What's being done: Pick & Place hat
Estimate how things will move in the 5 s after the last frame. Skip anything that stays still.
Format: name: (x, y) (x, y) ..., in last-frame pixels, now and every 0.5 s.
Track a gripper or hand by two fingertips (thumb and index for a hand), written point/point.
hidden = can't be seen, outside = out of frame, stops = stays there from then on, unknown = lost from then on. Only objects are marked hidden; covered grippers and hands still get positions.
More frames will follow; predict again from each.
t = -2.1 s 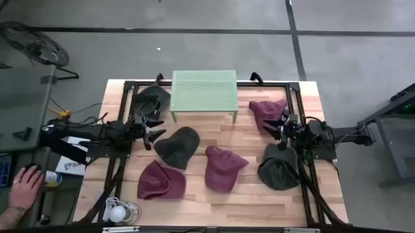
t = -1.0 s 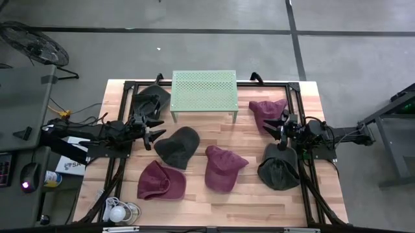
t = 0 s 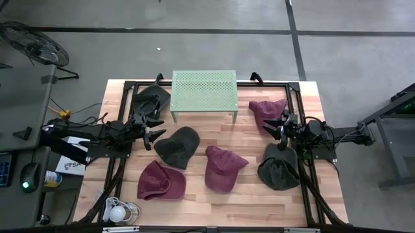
human hand: outside outside outside outside outside outside (290, 232)/(301, 228) (283, 232)/(297, 224) (283, 231)/(291, 220) stops
robot's right gripper: (263, 126)/(263, 121) (263, 126)/(263, 121) (263, 123)/(264, 118) (277, 102)/(280, 99) (281, 104)/(286, 103) (272, 111)/(276, 106) (268, 111)/(277, 109) (264, 105)/(274, 104) (264, 108)/(273, 107) (267, 106)/(274, 105) (268, 107)/(272, 106)

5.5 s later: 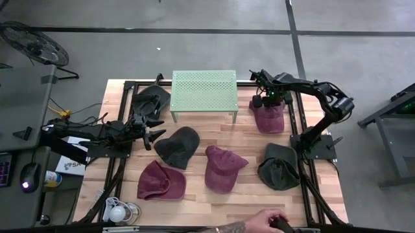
maroon baseball cap: (268, 115) (267, 109) (268, 107) (269, 107) (263, 106) (249, 99) (234, 92) (220, 85) (219, 89) stops
human hand: (283, 232)/(289, 220) (289, 232)/(301, 229) outside outside outside outside outside outside outside outside outside
robot's right gripper: (269, 107)/(270, 106) (270, 102)/(270, 102) (271, 100)/(272, 100) (273, 100)/(273, 100) (267, 99)/(267, 99) (251, 84)/(251, 84) (228, 74)/(228, 74) (221, 76)/(221, 76) (218, 79)/(218, 79) stops

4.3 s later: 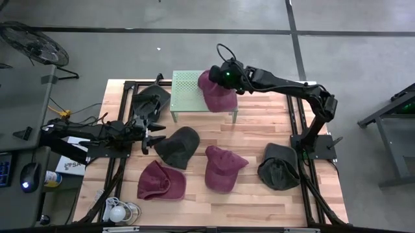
robot's right gripper: (218, 79)/(218, 79) (218, 79)/(218, 79) (216, 77)/(220, 78) (228, 81)/(234, 81) (256, 106)/(263, 103) (263, 131)/(270, 128) (261, 150)/(268, 149) (261, 158)/(268, 158) stops

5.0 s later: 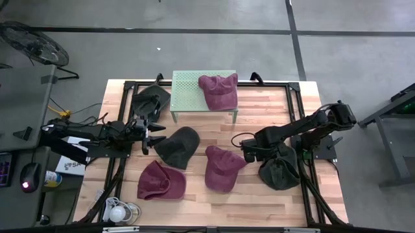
dark gray baseball cap: (279, 168) (281, 167) (281, 166) (273, 161) (267, 153) (267, 149) (268, 145) (263, 141) (249, 128) (243, 102) (241, 85)
robot's left gripper: (166, 129)/(166, 137) (166, 129)/(166, 137) (166, 129)/(166, 137) (166, 129)/(166, 137) (166, 129)/(166, 137) (166, 129)/(166, 137) (163, 121)/(165, 128) (161, 115)/(162, 120) (161, 117)/(160, 120) (166, 108)/(166, 114) (195, 99)/(193, 103)
robot's right gripper: (263, 159)/(267, 159) (264, 159)/(267, 159) (266, 160)/(266, 160) (263, 155)/(263, 155) (264, 149)/(264, 149) (266, 147)/(266, 147) (268, 143)/(269, 143) (265, 139)/(265, 139) (253, 132)/(254, 132) (253, 110)/(253, 109) (253, 100)/(253, 99)

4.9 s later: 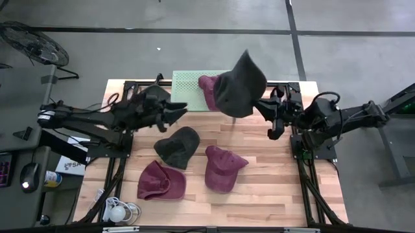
dark gray baseball cap: (240, 87) (245, 79) (251, 72) (255, 70) (254, 69) (251, 69) (241, 69) (238, 71) (237, 74) (225, 90) (206, 119)
robot's left gripper: (189, 104)/(188, 109) (214, 89)/(210, 90) (224, 86)/(220, 87) (222, 82)/(218, 84) (222, 82)/(218, 84) (222, 83)/(218, 84) (222, 83)/(217, 84) (220, 82)/(218, 83) (221, 84)/(220, 85) (214, 85)/(213, 85) (200, 109)/(199, 109)
robot's right gripper: (252, 101)/(252, 101) (259, 93)/(259, 92) (261, 91)/(261, 90) (262, 90)/(262, 89) (264, 89)/(264, 88) (260, 87)/(260, 87) (251, 86)/(251, 86) (248, 88)/(248, 87) (247, 88)/(247, 86) (255, 92)/(255, 89) (253, 99)/(254, 95)

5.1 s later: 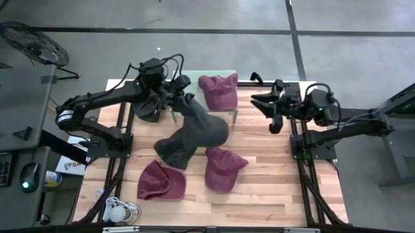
dark gray baseball cap: (202, 126) (194, 141) (207, 138) (213, 134) (213, 133) (213, 135) (215, 131) (217, 128) (221, 122) (231, 106) (243, 91)
robot's left gripper: (197, 114)/(196, 114) (190, 133)/(189, 133) (206, 132)/(206, 133) (209, 125)/(209, 126) (209, 128)/(208, 129) (209, 129)/(208, 129) (209, 128)/(208, 129) (213, 121)/(212, 123) (215, 96)/(214, 105) (209, 80)/(213, 89) (211, 78)/(218, 86)
robot's right gripper: (249, 102)/(250, 98) (228, 114)/(228, 109) (221, 132)/(219, 120) (216, 132)/(215, 120) (209, 130)/(209, 118) (208, 131)/(207, 124) (208, 128)/(208, 127) (216, 119)/(216, 119) (223, 119)/(223, 119) (236, 101)/(237, 101) (249, 89)/(250, 89)

